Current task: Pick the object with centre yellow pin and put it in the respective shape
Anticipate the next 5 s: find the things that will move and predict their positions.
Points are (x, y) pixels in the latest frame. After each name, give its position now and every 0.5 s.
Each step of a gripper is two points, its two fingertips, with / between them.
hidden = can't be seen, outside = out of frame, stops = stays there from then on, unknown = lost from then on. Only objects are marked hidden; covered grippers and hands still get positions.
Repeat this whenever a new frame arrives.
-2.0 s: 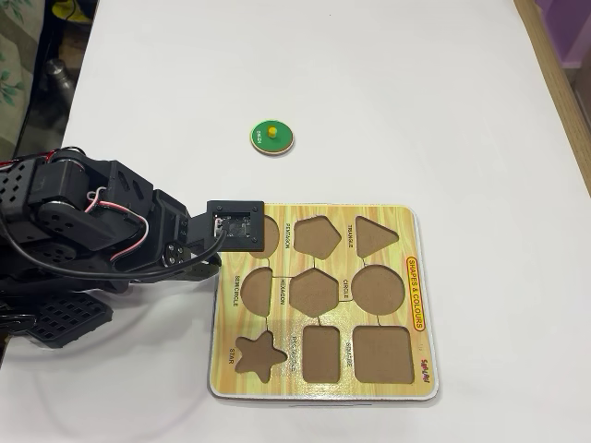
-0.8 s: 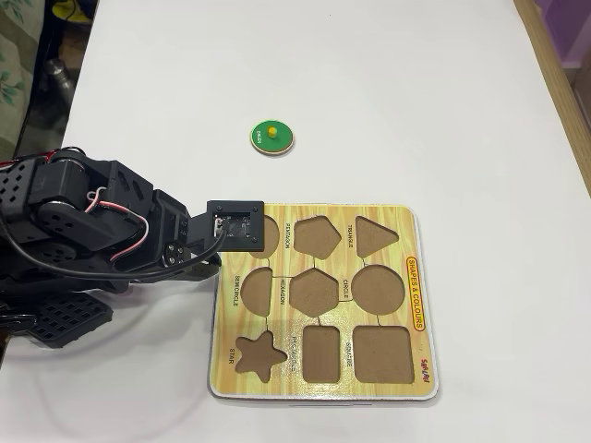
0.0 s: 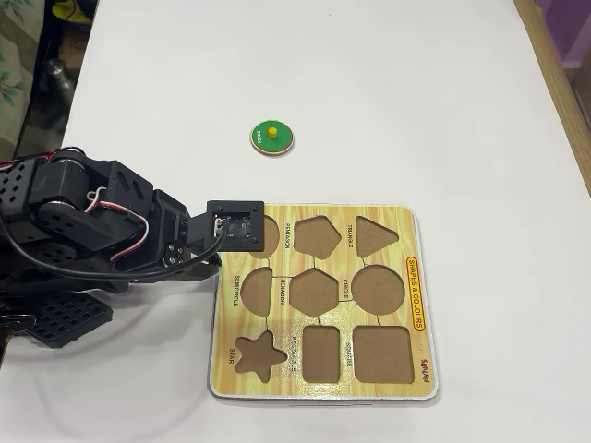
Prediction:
black robot gripper: (220, 269)/(221, 261) (219, 271)/(220, 263) (217, 226)/(216, 219) (218, 180)/(214, 174) (226, 134)/(221, 129) (232, 120)/(227, 116) (243, 126)/(235, 121) (261, 136)/(244, 125) (273, 143)/(251, 128) (276, 144)/(255, 129) (279, 145)/(259, 130)

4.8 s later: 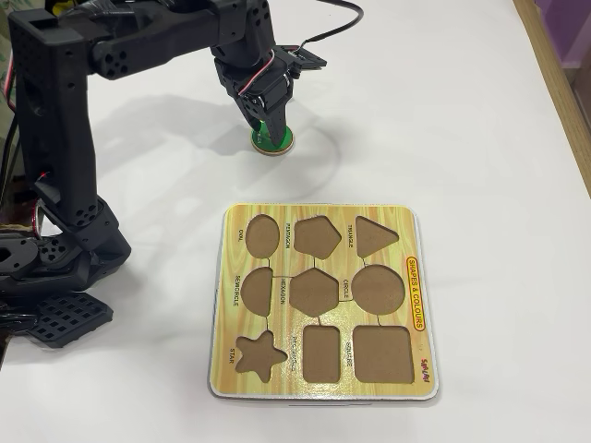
green round puzzle piece with yellow pin: (272, 138) (272, 138) (271, 138) (275, 134) (302, 175) (330, 216) (356, 258) (382, 301) (387, 279) (382, 277) (378, 285)
black robot gripper: (278, 145)/(257, 130) (282, 144)/(262, 130) (274, 138)/(269, 133) (279, 132)/(272, 127) (305, 174)/(300, 167) (332, 216)/(328, 207) (357, 258)/(354, 248) (383, 301)/(381, 290) (389, 279)/(386, 269) (384, 279)/(381, 268) (381, 287)/(377, 276)

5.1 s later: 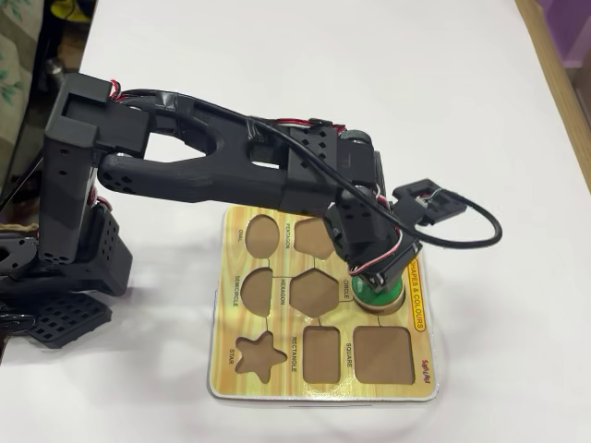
green round puzzle piece with yellow pin: (378, 287) (378, 294) (380, 299) (380, 299) (380, 299) hidden hidden (380, 299) stops
black robot gripper: (380, 289)/(377, 278) (383, 296)/(376, 282) (386, 297)/(375, 281) (386, 296)/(375, 281) (387, 276)/(375, 261) (387, 312)/(377, 294) (386, 315)/(376, 297) (395, 287)/(384, 271) (380, 297)/(369, 280) (379, 296)/(368, 279) (386, 282)/(375, 266)

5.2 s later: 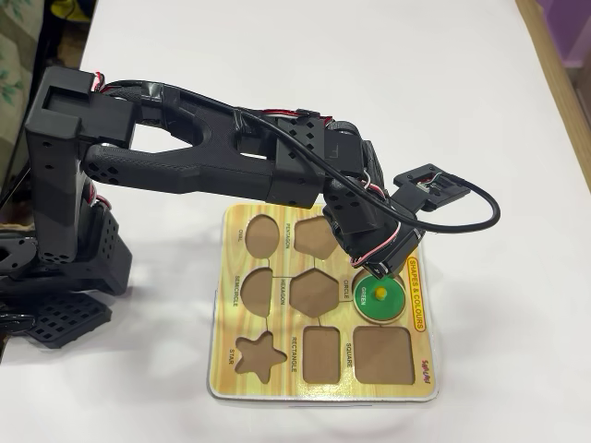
black robot gripper: (388, 278)/(377, 262) (379, 305)/(369, 288) (384, 308)/(375, 291) (388, 286)/(378, 270) (384, 292)/(375, 276) (379, 305)/(370, 287) (376, 314)/(368, 297) (380, 299)/(372, 284) (382, 286)/(374, 271) (362, 265)/(354, 249) (302, 251)/(299, 235)

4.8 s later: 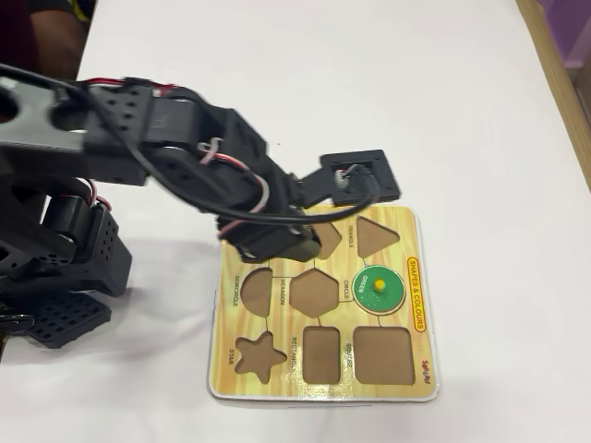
black robot gripper: (319, 252)/(315, 234) (269, 248)/(268, 236) (250, 259)/(249, 248) (230, 270)/(231, 260) (219, 276)/(220, 268) stops

